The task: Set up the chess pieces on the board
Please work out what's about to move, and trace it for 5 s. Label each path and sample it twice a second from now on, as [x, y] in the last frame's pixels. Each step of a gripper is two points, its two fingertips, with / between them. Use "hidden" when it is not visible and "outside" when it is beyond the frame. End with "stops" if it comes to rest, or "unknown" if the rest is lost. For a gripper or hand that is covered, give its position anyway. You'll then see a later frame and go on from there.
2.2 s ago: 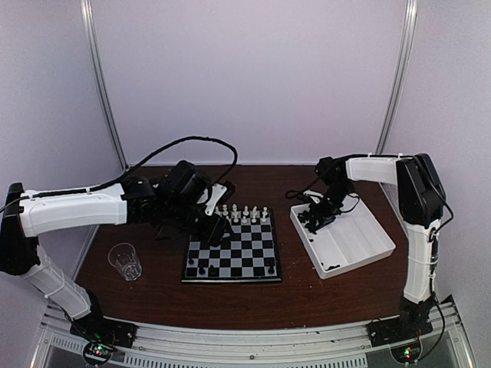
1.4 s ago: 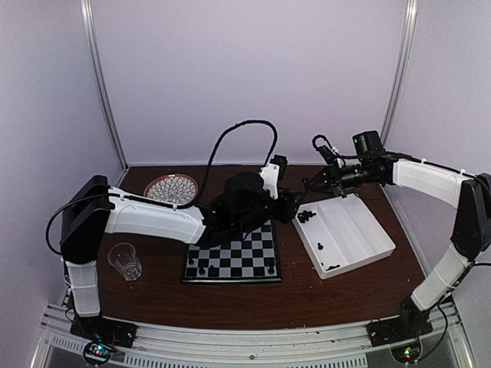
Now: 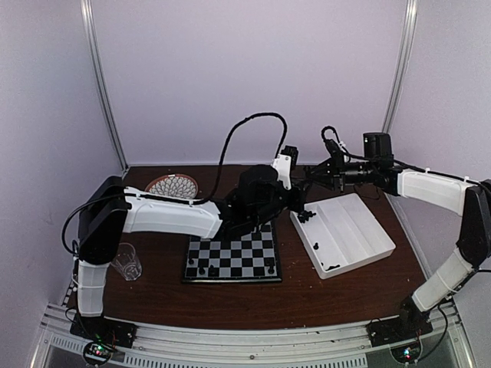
tall black chess piece: [308, 174] [308, 174] [289, 185] [252, 236] [225, 258] [225, 265] [231, 268] [234, 270] stops
robot's left gripper: [305, 181]/[312, 183] [307, 181]/[309, 182] [285, 193]/[288, 194] [247, 238]/[249, 239] [218, 260]/[220, 259] [218, 263]/[221, 263] [225, 266]/[228, 266] [229, 270]/[232, 270] [231, 270]/[235, 269] [230, 268]/[238, 267] [232, 264]/[239, 264]
robot's right gripper: [306, 174]/[307, 177] [307, 174]/[307, 178] [320, 172]/[323, 181] [326, 178]/[330, 182] [326, 180]/[330, 184] [327, 179]/[330, 184] stops

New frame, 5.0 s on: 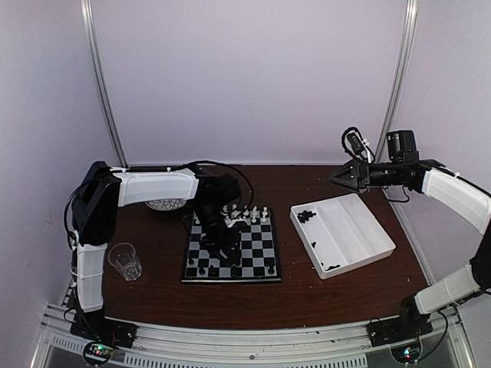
robot's left gripper: [232, 265]/[239, 265] [221, 235]/[230, 241] [229, 258]/[237, 268] [229, 267]/[235, 275] [231, 268]/[236, 275] [234, 252]/[243, 264] [239, 214]/[248, 227] [235, 222]/[244, 234] [235, 222]/[245, 233] [236, 221]/[246, 233] [240, 221]/[249, 233]
robot's right gripper: [328, 176]/[332, 181] [330, 180]/[334, 183] [330, 184]/[335, 185] [331, 184]/[336, 185] [331, 184]/[336, 185] [334, 192]/[339, 189] [334, 240]/[335, 231] [322, 251]/[319, 239] [319, 252]/[316, 241] [316, 252]/[313, 242] [317, 253]/[315, 249]

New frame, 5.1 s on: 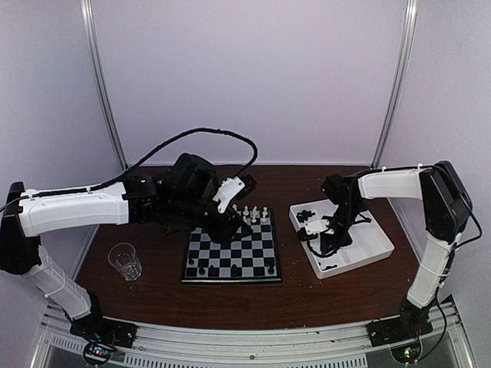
black pawn: hidden hidden hidden hidden hidden [307, 248] [291, 244] [273, 251] [259, 259] stops
robot's left gripper: [242, 222]/[252, 233] [254, 234]/[265, 242] [253, 231]/[264, 239] [254, 231]/[265, 239] [254, 232]/[265, 240] [253, 233]/[264, 241] [240, 230]/[251, 239] [214, 223]/[227, 232] [209, 223]/[223, 232] [209, 224]/[222, 233] [208, 227]/[222, 236]
robot's right gripper: [324, 253]/[323, 250] [330, 245]/[329, 238] [316, 256]/[315, 247] [313, 253]/[311, 247] [314, 254]/[313, 252] [320, 246]/[320, 244] [297, 243]/[296, 241] [262, 252]/[262, 250] [260, 259]/[259, 257] [261, 265]/[259, 259] [263, 247]/[262, 238]

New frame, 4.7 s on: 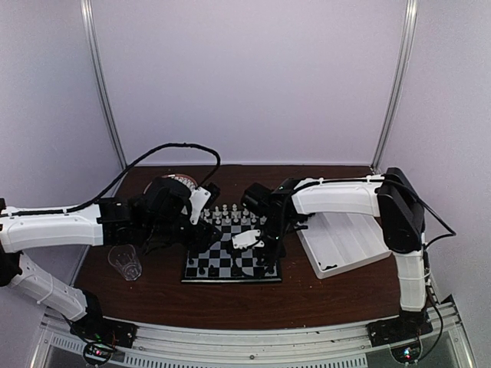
black chess piece: hidden [304, 217] [304, 217] [303, 218] [305, 221] [315, 223] [317, 223] [300, 227] [297, 224] [287, 224] [275, 225]
robot's left gripper: [208, 226]/[221, 235] [208, 229]/[223, 239] [217, 229]/[233, 239] [217, 228]/[233, 238] [217, 229]/[233, 239] [220, 227]/[236, 237] [260, 224]/[274, 229] [286, 220]/[298, 220] [290, 224]/[300, 222] [291, 225]/[298, 223] [235, 200]/[247, 198]
robot's right gripper: [261, 265]/[259, 258] [282, 218]/[281, 209] [309, 218]/[310, 212] [306, 216]/[307, 210] [307, 223]/[308, 218] [313, 222]/[314, 219] [312, 219]/[312, 216] [298, 234]/[298, 231] [298, 232]/[297, 228] [297, 229]/[297, 226] [273, 224]/[273, 221]

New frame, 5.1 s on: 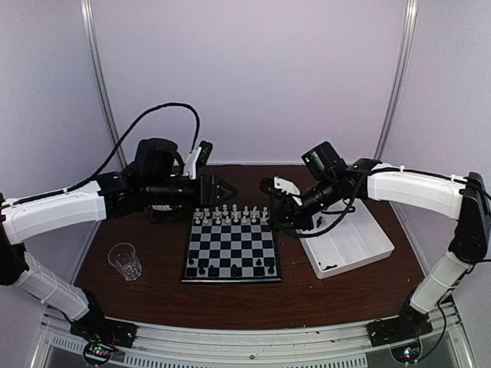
black chess piece: [273, 225] [249, 257] [241, 267] [242, 268] [245, 269] [245, 269] [249, 267] [255, 272] [257, 272] hidden hidden
robot's left gripper: [225, 195]/[237, 193] [192, 195]/[207, 195] [185, 198]/[201, 199] [187, 205]/[203, 206] [187, 205]/[203, 206] [188, 206]/[204, 207] [190, 208]/[205, 209] [187, 209]/[203, 210] stops
robot's right gripper: [269, 228]/[269, 225] [247, 258]/[247, 256] [241, 268]/[241, 265] [240, 267]/[240, 264] [242, 271]/[243, 267] [245, 272]/[246, 266] [253, 270]/[253, 261] [256, 280]/[256, 270] [253, 280]/[254, 269] [252, 282]/[252, 271] [252, 281]/[252, 274]

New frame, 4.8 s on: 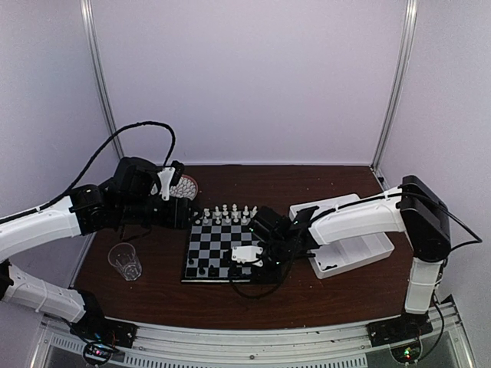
black chess piece: hidden hidden hidden [256, 256] [254, 253] [253, 251] [248, 250] [219, 263] [216, 269] [221, 270] [223, 271]
robot's left gripper: [185, 211]/[202, 213] [184, 214]/[200, 216] [207, 229]/[221, 230] [240, 246]/[248, 240] [246, 253]/[251, 247] [250, 254]/[252, 252] [246, 245]/[248, 244] [213, 256]/[215, 258] [212, 265]/[215, 268] [220, 267]/[222, 270] [223, 269]/[225, 272]
robot's right gripper: [252, 282]/[253, 272] [251, 280]/[252, 274] [256, 268]/[256, 262] [257, 263]/[257, 258] [257, 260]/[257, 255] [255, 258]/[256, 253] [263, 257]/[263, 245] [294, 235]/[297, 222] [297, 231]/[300, 218] stops

